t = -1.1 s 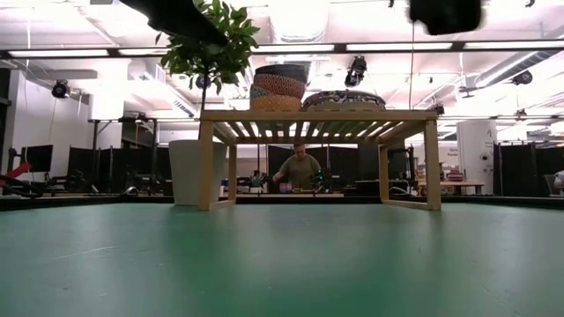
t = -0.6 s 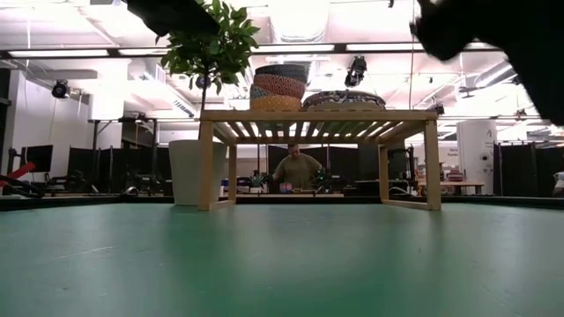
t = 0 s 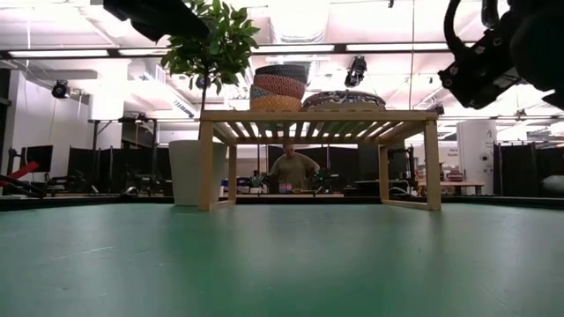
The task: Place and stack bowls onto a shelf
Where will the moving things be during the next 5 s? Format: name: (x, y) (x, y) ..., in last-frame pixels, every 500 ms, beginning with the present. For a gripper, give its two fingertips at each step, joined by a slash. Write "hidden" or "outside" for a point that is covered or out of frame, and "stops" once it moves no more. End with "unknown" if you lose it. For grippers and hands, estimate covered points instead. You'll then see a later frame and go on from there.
white shallow bowl with patterned rim: hidden (495, 93) (354, 12) (352, 60) (348, 85) (347, 91) stops
robot's left gripper: (205, 33)/(205, 33) (210, 20)/(210, 20) outside outside outside (180, 5)/(180, 5) (157, 14)/(157, 14) (155, 54)/(155, 54) (143, 66)/(143, 66) (137, 68)/(137, 68) (141, 101)/(141, 101)
robot's right gripper: outside (469, 39)/(469, 39) outside (339, 46)/(340, 46) (334, 60)/(338, 61) (315, 2)/(316, 9) (344, 18)/(341, 26) (384, 38)/(380, 44) (417, 43)/(413, 47) (436, 51)/(431, 54) (466, 35)/(459, 39)

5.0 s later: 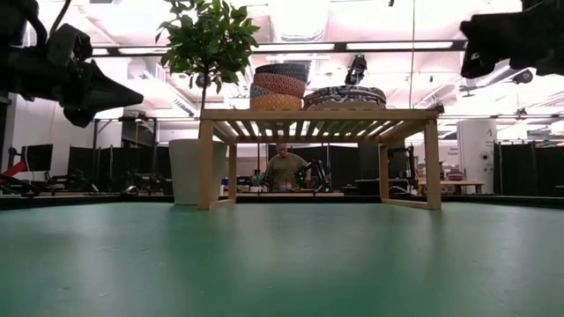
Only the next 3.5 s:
robot's right gripper: (466, 35)/(459, 39) (484, 65)/(475, 70) (481, 78)/(472, 82) stops

